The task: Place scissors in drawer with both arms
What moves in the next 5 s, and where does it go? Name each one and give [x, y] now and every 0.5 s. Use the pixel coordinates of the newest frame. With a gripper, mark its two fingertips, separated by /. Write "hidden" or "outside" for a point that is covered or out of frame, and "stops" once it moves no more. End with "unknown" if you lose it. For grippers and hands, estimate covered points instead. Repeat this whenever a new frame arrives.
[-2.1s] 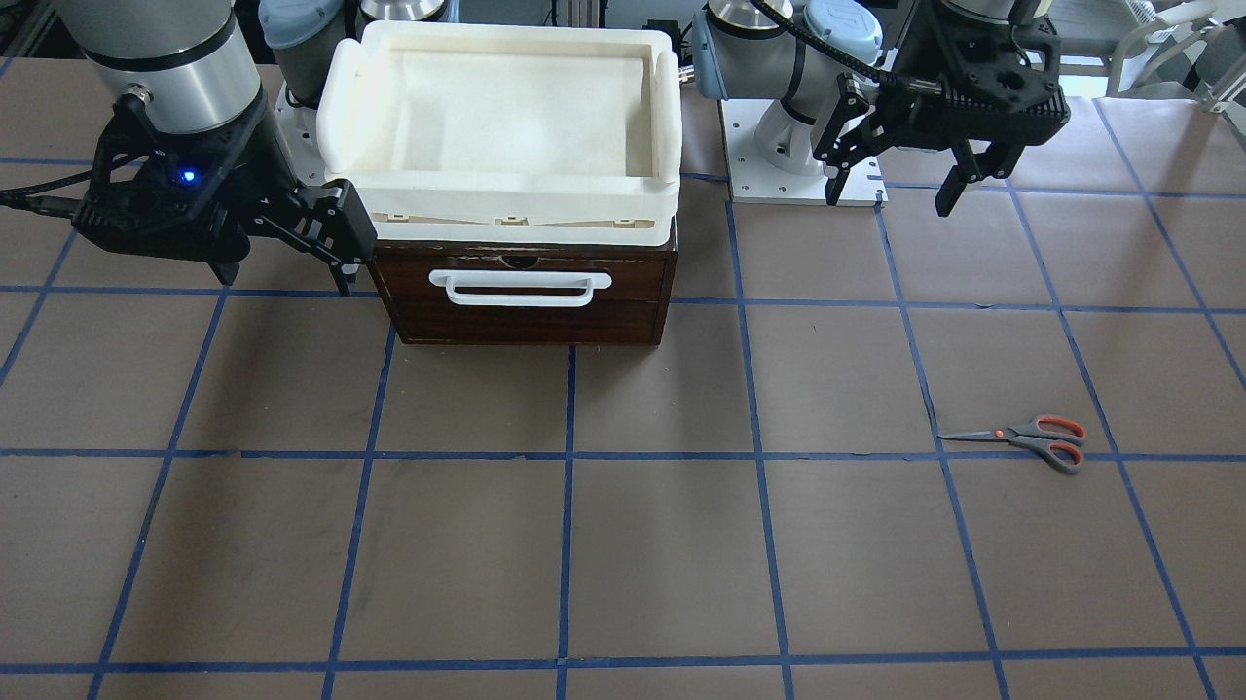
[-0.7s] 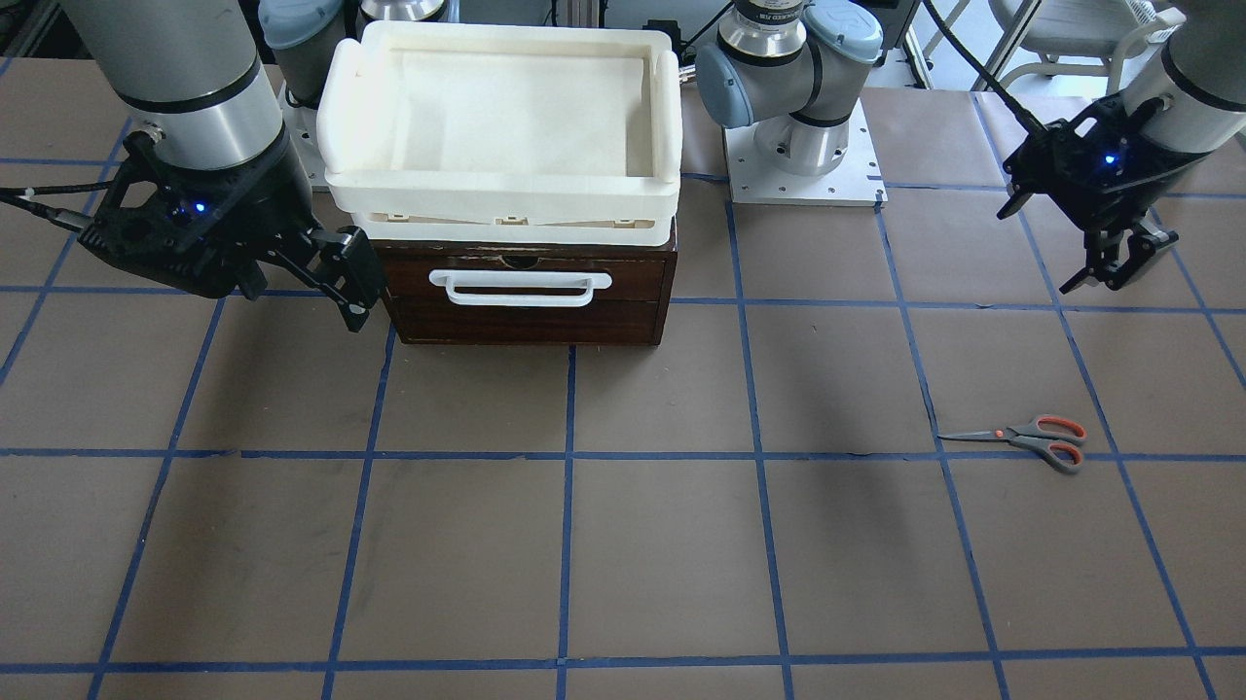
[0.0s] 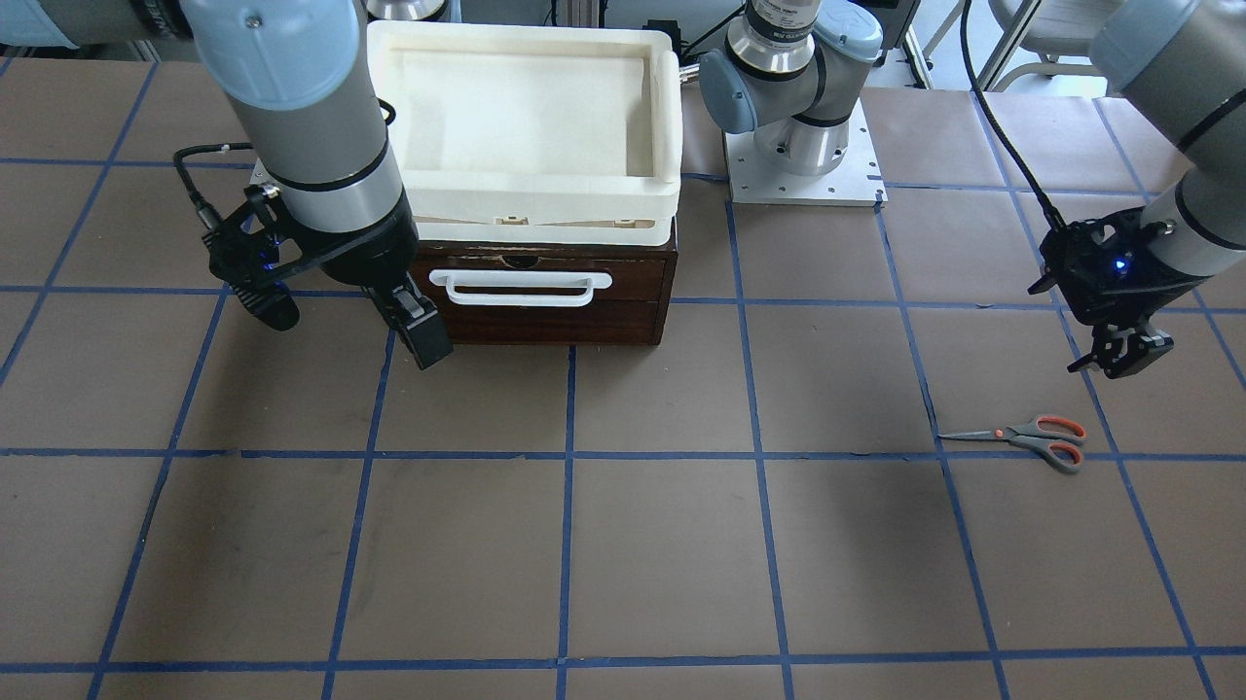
robot's left gripper: [1071, 365]/[1034, 294] [1066, 385]/[1042, 316] [1072, 429]/[1051, 362] [1056, 451]/[1040, 386] [1033, 454]/[1019, 393] [1030, 461]/[1017, 401] [1021, 470]/[1007, 410] [1019, 469]/[1005, 410] [1020, 469]/[1007, 412] [1024, 462]/[1012, 420] [1036, 457]/[1026, 424]
robot's right gripper: [426, 360]/[375, 293] [472, 381]/[444, 305] [509, 395]/[496, 318] [518, 390]/[515, 313] [513, 372]/[512, 296] [510, 365]/[511, 290] [512, 363]/[514, 289] [514, 361]/[515, 287] [513, 359]/[513, 287] [516, 368]/[516, 295] [525, 389]/[520, 317]

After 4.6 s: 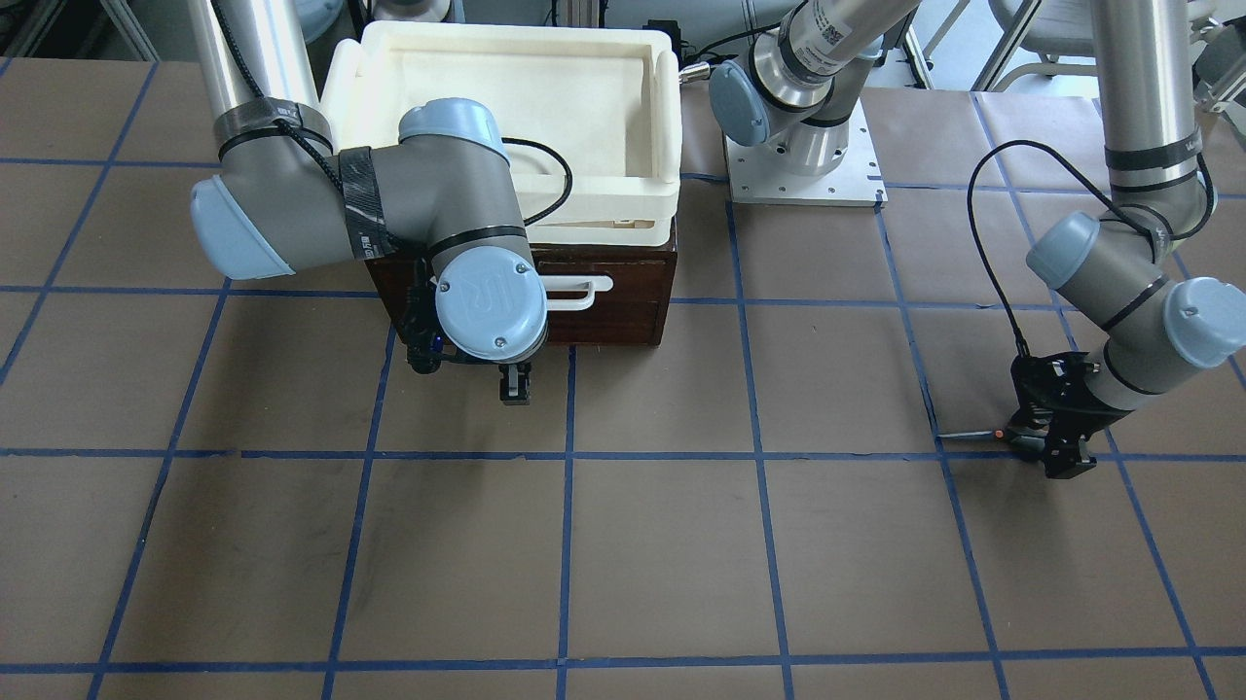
orange-handled scissors: [1028, 439] [1038, 442] [1049, 444] [1061, 444] [1073, 445] [1075, 449] [1076, 453] [1044, 433] [990, 397] [940, 361] [924, 323]
wooden drawer with white handle: [524, 272] [524, 281] [523, 287] [523, 293] [522, 299] [520, 305] [519, 312] [517, 319] [515, 325] stops
robot's left gripper: [1024, 461]/[1013, 421] [1039, 455]/[1030, 426] [1048, 451]/[1040, 430] [1070, 456]/[1062, 434] [1080, 452]/[1072, 430] [1086, 453]/[1077, 431] [1079, 460]/[1069, 438] [1061, 454]/[1051, 431] [996, 418]/[988, 393] [936, 372]/[927, 346] [907, 316]/[895, 289]
robot's right gripper: [518, 371]/[518, 299] [526, 392]/[520, 319] [529, 400]/[519, 328] [532, 416]/[520, 343] [534, 429]/[522, 355] [533, 438]/[518, 364] [531, 453]/[515, 378] [529, 468]/[513, 392] [520, 476]/[501, 400] [518, 487]/[499, 411] [520, 495]/[500, 418]

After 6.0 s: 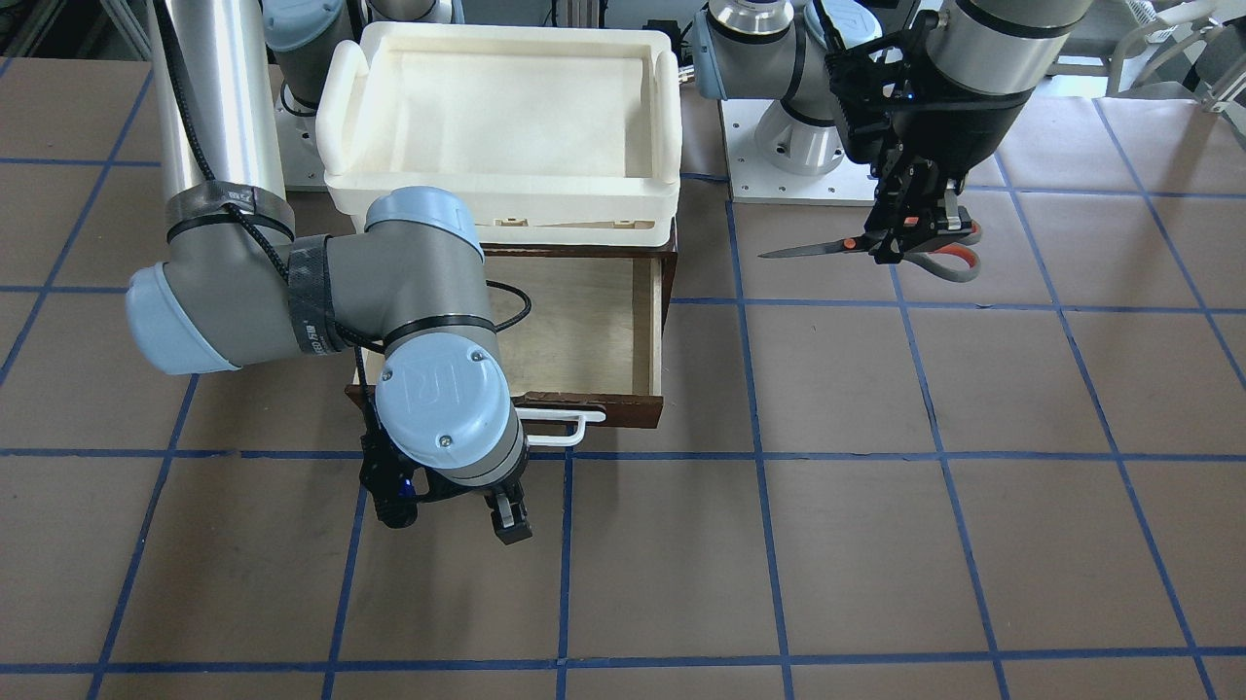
orange-handled scissors: [892, 249] [889, 242] [888, 237] [888, 237] [869, 242] [796, 265] [688, 301] [623, 318] [573, 329] [559, 330] [545, 332]
robot's left gripper: [882, 263]/[872, 237] [879, 250]/[871, 224] [879, 248]/[870, 222] [877, 248]/[868, 222] [866, 253]/[858, 227] [799, 269]/[791, 243] [683, 314]/[677, 288] [606, 333]/[600, 308] [567, 341]/[563, 316] [552, 345]/[548, 320] [539, 343]/[536, 319]
robot's right gripper: [513, 509]/[492, 431] [511, 514]/[491, 437] [511, 522]/[490, 444] [497, 505]/[474, 424] [413, 447]/[369, 369] [325, 381]/[240, 328] [267, 339]/[153, 312] [223, 317]/[107, 296] [223, 305]/[106, 284] [226, 294]/[106, 280] [228, 292]/[108, 279]

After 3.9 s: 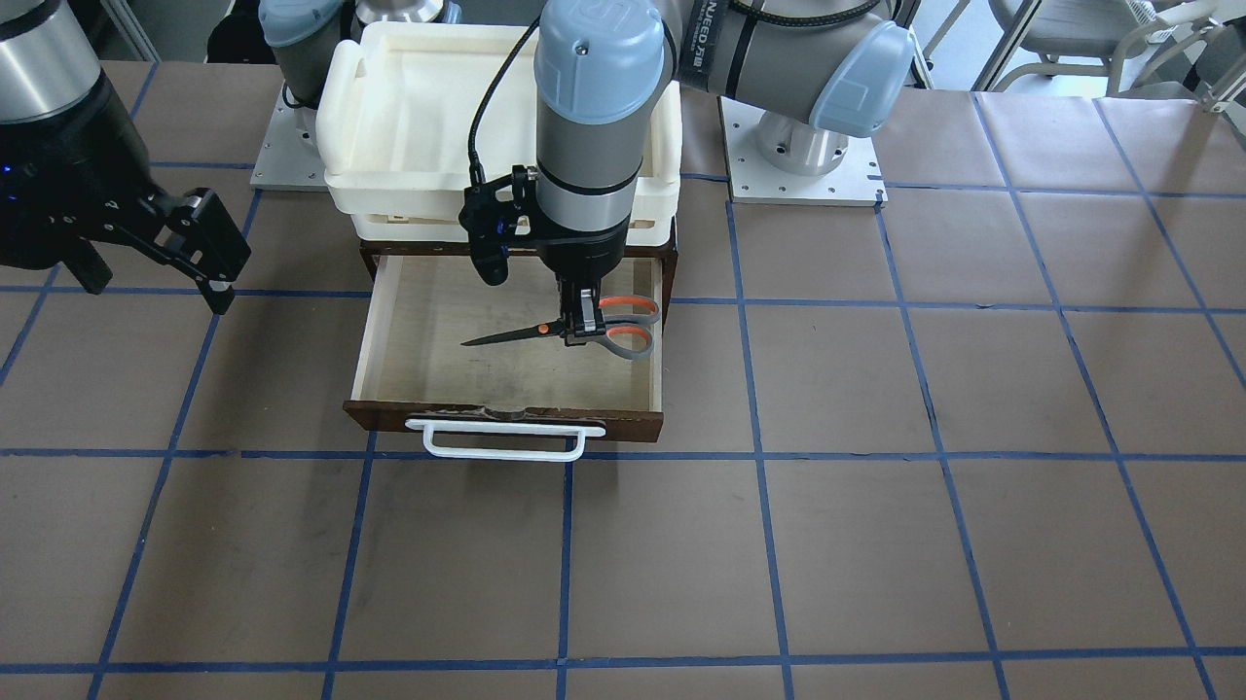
orange-handled scissors: [576, 329] [562, 330] [548, 332] [543, 331] [545, 329] [540, 333] stops
robot's left gripper: [574, 340]/[569, 316] [555, 345]/[551, 320] [541, 343]/[537, 319] [540, 341]/[536, 318] [540, 337]/[537, 314] [542, 335]/[539, 311] [513, 345]/[509, 306] [494, 352]/[488, 284] [501, 357]/[494, 287] [546, 360]/[528, 287] [663, 322]/[628, 246]
robot's right gripper: [221, 307]/[105, 287] [225, 295]/[106, 279] [228, 292]/[108, 280] [229, 292]/[109, 279] [227, 291]/[108, 279] [232, 294]/[114, 281] [233, 292]/[116, 281] stops

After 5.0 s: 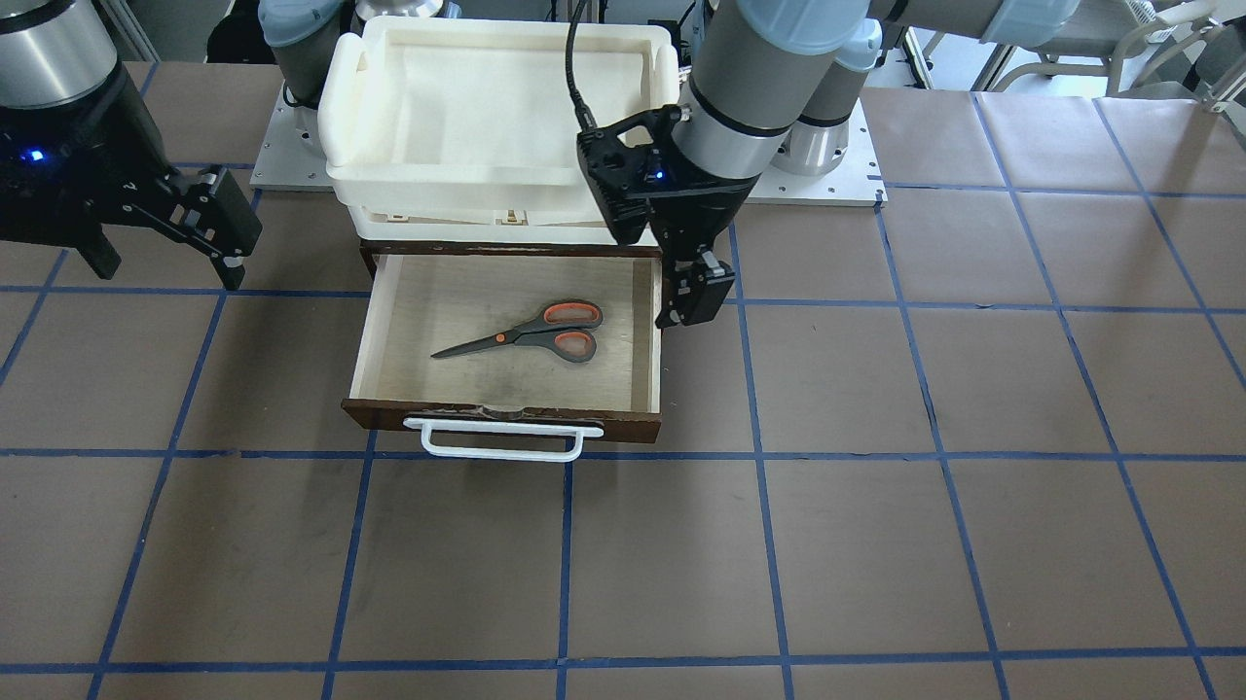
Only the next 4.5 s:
robot's left gripper: [663, 322]/[628, 246] [803, 265]/[745, 193] [859, 222]/[780, 173] [902, 234]/[817, 214] [896, 234]/[811, 220] [897, 245]/[808, 235] [892, 249]/[803, 241] stops
robot's right gripper: [234, 283]/[116, 271] [281, 264]/[169, 262] [295, 248]/[186, 247] [305, 239]/[195, 236] stops

